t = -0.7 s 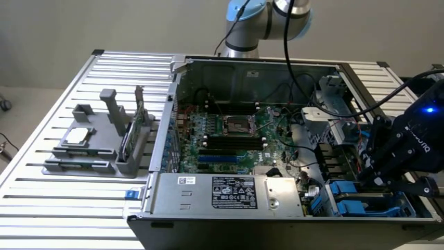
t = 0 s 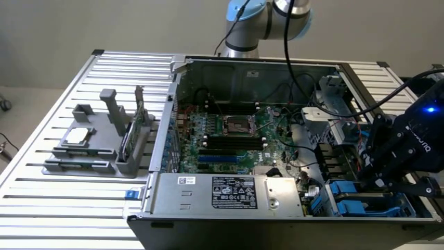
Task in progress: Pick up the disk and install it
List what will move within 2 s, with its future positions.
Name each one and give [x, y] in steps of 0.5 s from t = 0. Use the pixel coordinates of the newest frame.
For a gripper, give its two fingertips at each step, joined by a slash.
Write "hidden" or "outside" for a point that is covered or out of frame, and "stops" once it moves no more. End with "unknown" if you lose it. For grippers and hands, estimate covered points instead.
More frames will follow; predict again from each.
gripper: [366, 185]/[363, 179] [368, 184]/[364, 176] [364, 182]/[360, 173] [359, 176]/[358, 174] [357, 174]/[357, 174]

